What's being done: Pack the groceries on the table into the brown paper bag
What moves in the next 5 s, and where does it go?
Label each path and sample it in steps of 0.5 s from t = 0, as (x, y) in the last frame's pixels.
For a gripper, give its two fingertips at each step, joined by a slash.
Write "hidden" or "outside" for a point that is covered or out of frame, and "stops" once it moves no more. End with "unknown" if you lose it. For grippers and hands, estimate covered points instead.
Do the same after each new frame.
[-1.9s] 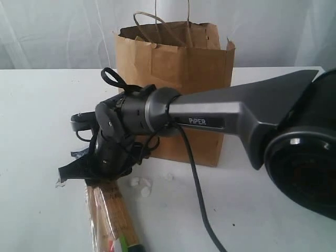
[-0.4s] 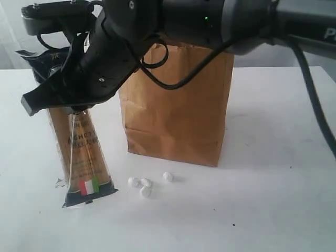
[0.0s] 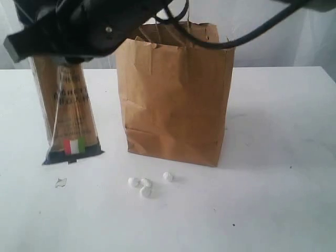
spaghetti packet: (62, 84) (119, 24) (190, 14) (190, 20) (184, 19) (163, 17) (134, 17) (168, 2) (195, 11) (183, 25) (178, 33)
robot's right gripper: (54, 57)/(69, 52) outside outside outside outside outside outside outside outside outside outside

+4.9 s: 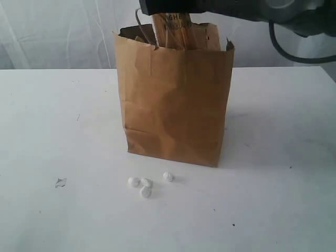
spaghetti packet: (175, 33) (193, 38) (175, 55) stops
robot's right gripper: outside (179, 6)/(188, 2) (165, 39)/(191, 26) (169, 11)/outside (182, 55)/(189, 51) (182, 127)/(182, 127) (149, 200)/(149, 200) (146, 177)/(160, 164) (156, 178)/(172, 169) (164, 178)/(167, 177) (168, 170)/(170, 169)

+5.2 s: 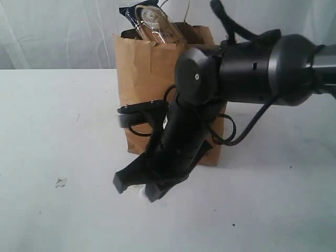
small white marshmallow: (145, 192) (145, 192) (145, 192) (145, 192) (145, 192) (145, 192) (145, 192) hidden (155, 187) stops
robot's right gripper: (151, 194)/(154, 193) (89, 4)/(92, 4) (186, 14)/(188, 14) (183, 33)/(194, 33) (217, 39)/(217, 39) (174, 160)/(174, 160) (136, 192)/(148, 181) (135, 189)/(150, 173) (138, 179)/(151, 166) (141, 178)/(152, 170) (141, 187)/(157, 174)

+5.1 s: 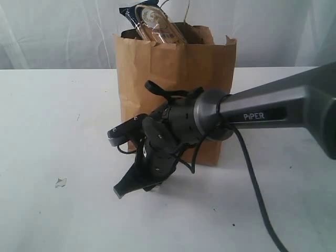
robot's right gripper: (143, 186)/(156, 176) (141, 178)/(146, 175) (142, 23)/(149, 25) outside (169, 23)/(184, 22) (265, 22)/(265, 22) (305, 68)/(305, 68) (244, 203)/(244, 203) (173, 207)/(174, 207) (151, 188)/(166, 177) (153, 174)/(168, 166)

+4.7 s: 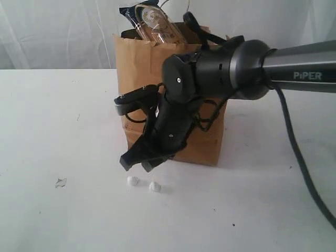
robot's right gripper: (146, 168)/(162, 158) (149, 185)/(165, 178) (154, 192)/(159, 190) (120, 203)/(127, 201) (78, 17)/(86, 20) outside (164, 24)/(179, 24) (197, 18)/(200, 17) (222, 68)/(222, 68) (144, 186)/(144, 186) (118, 184)/(140, 170)

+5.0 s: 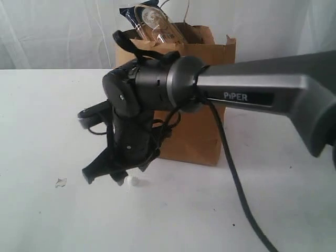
robot's right gripper: (118, 184)/(140, 170) (114, 178)/(133, 172) (125, 181)/(137, 176) (129, 185)/(134, 183) (55, 198)/(62, 195) outside outside outside (170, 13)/(171, 13) (183, 5)/(186, 5) (198, 32)/(210, 30)

